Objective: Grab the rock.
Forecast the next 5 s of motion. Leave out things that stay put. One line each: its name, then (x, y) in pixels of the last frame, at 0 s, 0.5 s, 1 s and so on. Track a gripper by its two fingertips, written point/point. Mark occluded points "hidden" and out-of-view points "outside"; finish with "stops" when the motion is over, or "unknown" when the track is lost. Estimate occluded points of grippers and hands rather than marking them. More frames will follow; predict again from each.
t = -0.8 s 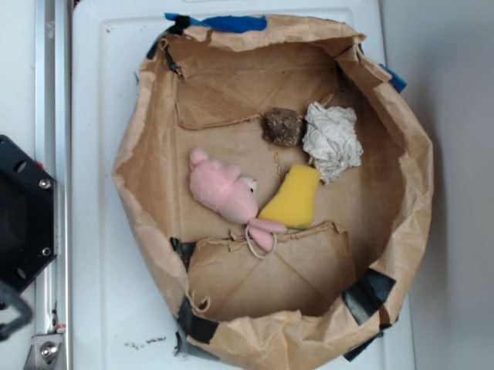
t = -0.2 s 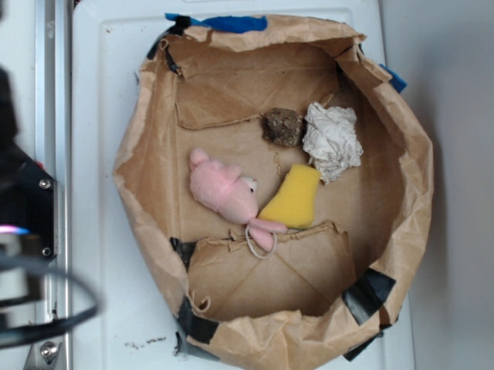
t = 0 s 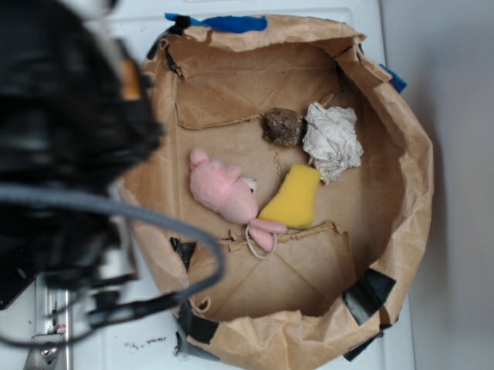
robot's right gripper: (22, 150)/(25, 279) (190, 124)/(195, 242) (300, 125)/(260, 226) (301, 123)/(261, 224) (290, 127)/(254, 211) (282, 122)/(247, 194) (289, 121)/(258, 189) (304, 118)/(274, 185) (315, 118)/(285, 182) (316, 106)/(287, 168) (316, 106)/(287, 167)

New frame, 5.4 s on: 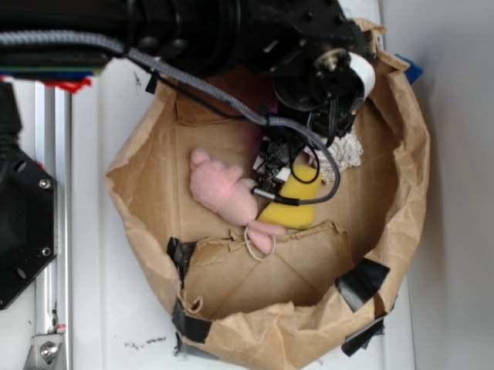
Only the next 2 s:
robot's right gripper: (313, 119)/(286, 178) (309, 141)/(281, 197) (307, 149)/(286, 193) (302, 147)/(283, 188) (293, 127)/(276, 171)

